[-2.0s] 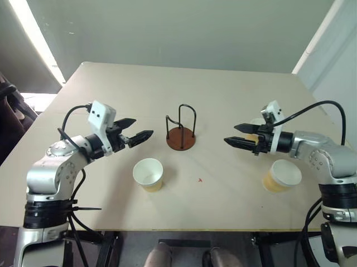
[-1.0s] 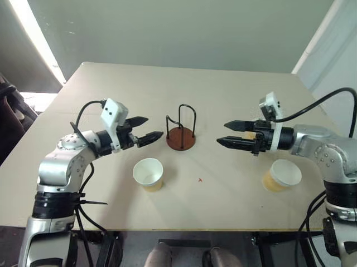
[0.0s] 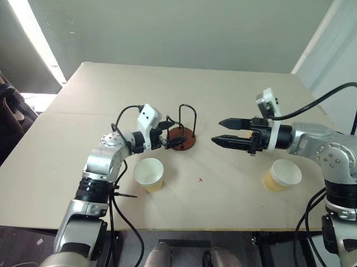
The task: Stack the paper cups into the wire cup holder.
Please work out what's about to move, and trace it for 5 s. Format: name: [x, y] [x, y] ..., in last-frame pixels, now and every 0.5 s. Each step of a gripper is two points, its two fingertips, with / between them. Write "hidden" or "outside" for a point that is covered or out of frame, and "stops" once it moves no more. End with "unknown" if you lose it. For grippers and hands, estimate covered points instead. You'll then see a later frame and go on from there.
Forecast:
wire cup holder with wooden base: [181, 131] [181, 131] [187, 135] [196, 140] [213, 157] [218, 163] [213, 162] [213, 162] stops
left gripper: [175, 123]/[186, 139] [180, 123]/[191, 138] [191, 128]/[197, 136] [205, 134]/[206, 136] [220, 153]/[222, 156] [225, 161]/[227, 164] [223, 155]/[226, 172] [217, 153]/[222, 176] [204, 151]/[205, 175] [195, 149]/[194, 174] [191, 126]/[194, 152]
right gripper: [218, 123]/[211, 139] [219, 122]/[211, 137] [218, 124]/[211, 140] [223, 125]/[215, 142] [258, 140]/[250, 158] [260, 139]/[252, 157] [258, 136]/[249, 154] [255, 135]/[246, 155] [249, 136]/[242, 156] [251, 131]/[243, 152] [255, 127]/[249, 149]

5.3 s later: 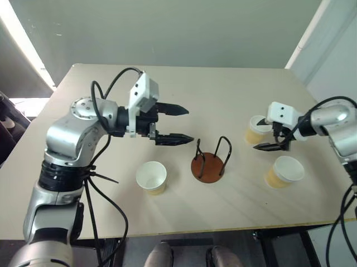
yellow paper cup: [259, 130] [262, 130] [253, 122] [236, 118] [223, 131] [218, 140] [214, 148] [211, 154] stops
yellow paper cup: [285, 172] [285, 172] [284, 171] [283, 171] [283, 171] [283, 171] [283, 171] [283, 171] [283, 170] [283, 169] [269, 147]
left gripper: [189, 112]/[194, 139] [183, 113]/[189, 139] [179, 114]/[186, 139] [179, 116]/[187, 141] [182, 118]/[189, 144] [182, 119]/[189, 144] [185, 120]/[191, 145] [188, 123]/[192, 149] [187, 123]/[191, 149] [185, 123]/[190, 149] [179, 125]/[184, 150]
right gripper: [257, 124]/[253, 147] [259, 129]/[256, 142] [252, 125]/[250, 132] [237, 123]/[235, 129] [226, 137]/[224, 143] [226, 146]/[226, 155] [246, 152]/[250, 174] [265, 162]/[271, 195] [271, 165]/[276, 189] [278, 168]/[280, 182] [270, 151]/[269, 159]

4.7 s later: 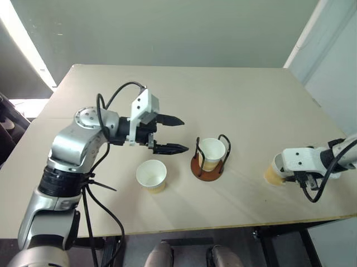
yellow paper cup: [283, 169] [259, 133] [223, 115] [221, 129] [217, 137] [210, 150] stops
left gripper: [185, 123]/[189, 149] [175, 127]/[180, 151] [175, 129]/[179, 152] [175, 128]/[180, 152] [175, 128]/[181, 152] [176, 127]/[181, 152] [174, 129]/[179, 153] [169, 130]/[172, 155] [164, 134]/[162, 160] [163, 141]/[158, 165] [165, 145]/[160, 169]
right gripper: [281, 170]/[282, 179] [262, 139]/[259, 145] [229, 123]/[227, 130] [227, 138]/[226, 144] [223, 145]/[222, 150] [215, 147]/[221, 157] [204, 135]/[219, 164] [195, 125]/[207, 158] [195, 130]/[207, 164] [212, 115]/[220, 151] [211, 117]/[220, 156]

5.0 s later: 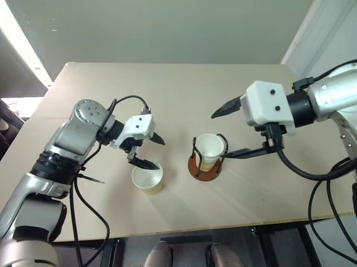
wire cup holder with wooden base: [206, 160] [206, 160] [206, 160] [206, 160] [208, 160] [211, 160] [213, 160] [215, 161] [216, 162] [216, 160] [215, 158]
yellow paper cup: [209, 155] [209, 155] [209, 155] [209, 155] [211, 155] [213, 155] [215, 155] [217, 156] stops
yellow paper cup: [210, 151] [210, 151] [210, 151] [210, 151] [212, 151] [214, 152] [215, 152] [218, 153] [219, 153] stops
yellow paper cup: [148, 177] [148, 177] [154, 165] [163, 151] [184, 137] [200, 135] [213, 133] [214, 136] [220, 149] stops
left gripper: [165, 145]/[160, 169] [161, 157]/[156, 172] [165, 149]/[164, 157] [171, 136]/[173, 141] [192, 121]/[194, 127] [209, 117]/[211, 124] [222, 114]/[224, 122] [224, 117]/[225, 125] [229, 121]/[221, 139] [192, 113]/[195, 127] [155, 105]/[168, 116]
right gripper: [211, 117]/[220, 156] [209, 123]/[218, 160] [212, 126]/[219, 162] [215, 127]/[221, 162] [224, 128]/[229, 162] [235, 129]/[238, 162] [244, 129]/[245, 162] [244, 123]/[245, 159] [245, 125]/[246, 161] [244, 122]/[240, 149] [244, 118]/[234, 138]

